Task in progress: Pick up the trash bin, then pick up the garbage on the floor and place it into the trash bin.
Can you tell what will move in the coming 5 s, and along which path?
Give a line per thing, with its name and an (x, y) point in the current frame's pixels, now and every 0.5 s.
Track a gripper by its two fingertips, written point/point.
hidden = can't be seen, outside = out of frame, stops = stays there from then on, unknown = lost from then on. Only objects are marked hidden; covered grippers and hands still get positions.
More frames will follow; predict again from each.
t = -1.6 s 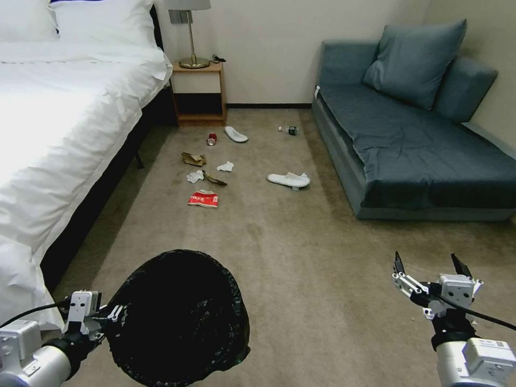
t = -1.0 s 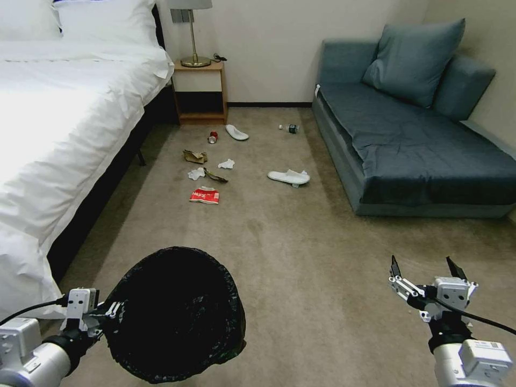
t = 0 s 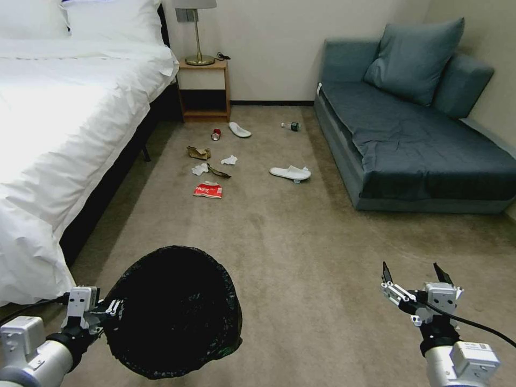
black-lined trash bin: (173, 313) (172, 311) (172, 309) (172, 307) (173, 308) (174, 308) (175, 304) (177, 291) (179, 278) (179, 267) (181, 259)
red food packet: (208, 190) (206, 203) (204, 216) (205, 230) (218, 248) (231, 266) (241, 283) (246, 298) (251, 313) stops
yellow and black wrapper: (218, 172) (217, 182) (216, 192) (217, 204) (233, 218) (248, 232) (260, 246) (267, 258) (274, 269) stops
white slipper: (290, 173) (293, 184) (296, 195) (303, 208) (326, 231) (348, 253) (367, 274) (380, 292) (393, 309) hidden (396, 313)
robot's left gripper: (130, 290)/(130, 290) (128, 288)/(129, 288) (128, 286)/(129, 286) (128, 287)/(129, 287) (128, 287)/(129, 287) (129, 288)/(130, 288) (130, 288)/(131, 288) (136, 269)/(137, 269) (138, 263)/(139, 263) (135, 256)/(135, 256) (136, 248)/(137, 248)
robot's right gripper: (435, 267)/(384, 265) (432, 268)/(381, 265) (429, 268)/(380, 265) (428, 268)/(379, 266) (426, 269)/(377, 267) (422, 271)/(375, 269) (420, 273)/(372, 272) (413, 276)/(367, 276) (377, 283)/(345, 293) (342, 285)/(326, 301) (292, 288)/(280, 306)

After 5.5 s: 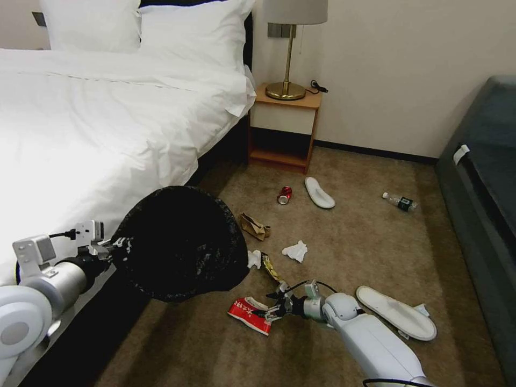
black-lined trash bin: (180, 244) (180, 240) (178, 239) (176, 239) (177, 242) (194, 258) (216, 264) (222, 267) (224, 263) (224, 259) (225, 255)
red food packet: (252, 316) (251, 316) (259, 304) (270, 290) (284, 267) (313, 212) (284, 192) (248, 224) (236, 240) (226, 253) (216, 265)
robot's left gripper: (136, 235)/(137, 234) (136, 232)/(137, 231) (135, 226)/(136, 226) (135, 226)/(136, 226) (132, 232)/(133, 232) (146, 247)/(147, 247) (182, 253)/(183, 253) (183, 256)/(183, 256) (188, 254)/(189, 254) (193, 252)/(194, 252) (188, 248)/(189, 248)
robot's right gripper: (268, 297)/(254, 312) (273, 301)/(260, 314) (265, 310)/(260, 315) (265, 307)/(263, 310) (301, 271)/(299, 272) (335, 217)/(333, 218) (311, 185)/(309, 187) (270, 224)/(268, 227) (251, 240)/(248, 244) (256, 227)/(241, 245) (299, 188)/(272, 205)

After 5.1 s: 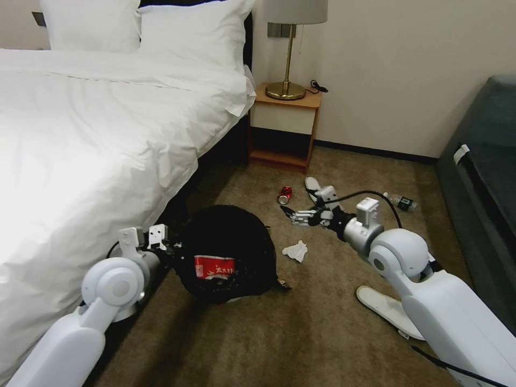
black-lined trash bin: (225, 254) (215, 242) (209, 234) (208, 233) (206, 232) (208, 233) (207, 234) (204, 236) (198, 243) (204, 253) (215, 260)
red food packet: (214, 268) (207, 256) (203, 249) (202, 248) (201, 247) (203, 247) (204, 248) (200, 250) (193, 257) (198, 267) (208, 273)
yellow and black wrapper: (275, 272) (275, 272) (275, 272) (275, 272) (275, 272) (273, 272) (270, 271) (279, 262) (300, 244) (308, 218) (279, 198)
robot's left gripper: (186, 245)/(187, 245) (174, 232)/(175, 231) (168, 226)/(169, 226) (169, 227)/(169, 226) (166, 226)/(167, 225) (165, 226)/(166, 226) (167, 226)/(168, 226) (160, 226)/(161, 226) (156, 236)/(157, 236) (162, 250)/(163, 250) (176, 257)/(177, 256)
robot's right gripper: (307, 190)/(280, 206) (323, 230)/(299, 242) (302, 256)/(284, 273) (277, 259)/(262, 276) (279, 270)/(263, 285) (279, 278)/(266, 286) (275, 280)/(271, 282) (282, 272)/(282, 272) (305, 258)/(305, 258) (345, 219)/(345, 219) (316, 190)/(316, 190)

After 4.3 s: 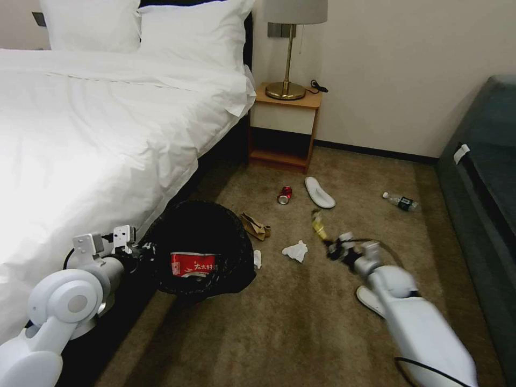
black-lined trash bin: (200, 250) (210, 257) (221, 264) (230, 257) (232, 256) (234, 256) (235, 256) (235, 256) (235, 257) (232, 260) (212, 271)
red food packet: (193, 264) (204, 271) (214, 277) (222, 270) (225, 268) (227, 268) (228, 268) (228, 269) (227, 270) (224, 273) (205, 283)
yellow and black wrapper: (320, 227) (291, 206) (261, 186) (221, 226) (211, 244) (218, 245) (227, 253) (241, 279) (240, 278) (239, 281) (223, 292)
robot's left gripper: (158, 244)/(159, 244) (171, 256)/(172, 255) (182, 255)/(183, 254) (190, 248)/(191, 248) (193, 246)/(194, 246) (196, 246)/(197, 246) (197, 246)/(198, 246) (196, 247)/(197, 247) (196, 248)/(196, 248) (192, 251)/(193, 251) (171, 263)/(172, 263)
robot's right gripper: (328, 237)/(328, 237) (339, 193)/(338, 193) (266, 214)/(266, 214) (230, 249)/(230, 249) (218, 265)/(218, 265) (221, 263)/(221, 263) (229, 261)/(217, 259) (254, 240)/(224, 232) (319, 210)/(290, 201) (375, 211)/(342, 212) (381, 227)/(348, 229)

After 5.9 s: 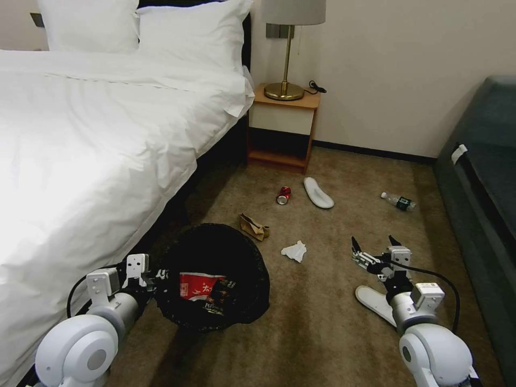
black-lined trash bin: (212, 277) (212, 277) (213, 276) (212, 269) (210, 258) (208, 257) (209, 258) (208, 261) (196, 260) (192, 261) (188, 266)
red food packet: (202, 286) (204, 286) (205, 284) (204, 278) (203, 268) (200, 267) (200, 268) (200, 270) (191, 270) (187, 271) (183, 275)
yellow and black wrapper: (219, 296) (221, 296) (222, 295) (221, 288) (220, 278) (217, 276) (216, 277) (217, 279) (209, 279) (206, 280) (201, 285)
white slipper: (395, 313) (381, 304) (369, 297) (368, 298) (371, 308) (376, 321) (371, 325) (344, 317) (337, 320) stops
robot's left gripper: (169, 266)/(170, 266) (171, 266)/(172, 266) (171, 264)/(172, 264) (169, 258)/(170, 258) (167, 246)/(168, 246) (164, 245)/(165, 245) (164, 247)/(165, 247) (166, 249)/(167, 249) (152, 249)/(153, 249) (149, 249)/(150, 249) (146, 252)/(147, 252)
robot's right gripper: (390, 239)/(353, 239) (391, 240)/(353, 240) (390, 241)/(353, 241) (390, 244)/(353, 242) (387, 246)/(351, 245) (387, 247)/(351, 246) (393, 249)/(356, 246) (414, 258)/(375, 253) (410, 267)/(373, 262) (423, 300)/(388, 290) (406, 324)/(378, 313)

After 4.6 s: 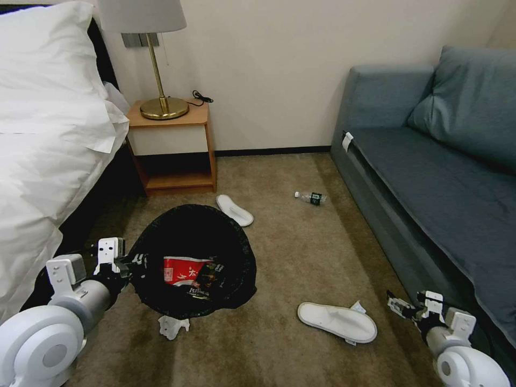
black-lined trash bin: (192, 261) (187, 268) (186, 271) (184, 274) (184, 275) (183, 275) (183, 274) (184, 275) (186, 276) (194, 277) (196, 276)
red food packet: (187, 271) (181, 277) (179, 280) (178, 283) (177, 284) (176, 283) (177, 283) (178, 284) (181, 285) (187, 285) (189, 285)
yellow and black wrapper: (206, 281) (200, 286) (197, 290) (196, 293) (195, 294) (194, 293) (194, 294) (196, 294) (199, 294) (205, 295) (207, 295)
white slipper: (338, 322) (338, 322) (338, 322) (338, 322) (336, 322) (333, 320) (336, 313) (345, 293) (353, 263) (352, 233) (355, 214)
robot's left gripper: (149, 250)/(150, 250) (144, 254)/(145, 254) (141, 259)/(142, 259) (141, 261)/(142, 261) (139, 261)/(140, 261) (139, 260)/(140, 260) (139, 259)/(140, 259) (139, 261)/(140, 261) (141, 263)/(142, 263) (150, 263)/(151, 263) (155, 259)/(156, 259)
robot's right gripper: (422, 304)/(388, 294) (404, 329)/(377, 317) (389, 334)/(367, 318) (380, 338)/(360, 322) (368, 333)/(358, 324) (365, 326)/(364, 325) (367, 319)/(367, 318) (375, 299)/(375, 298) (388, 263)/(388, 263) (390, 233)/(390, 233) (390, 197)/(390, 197)

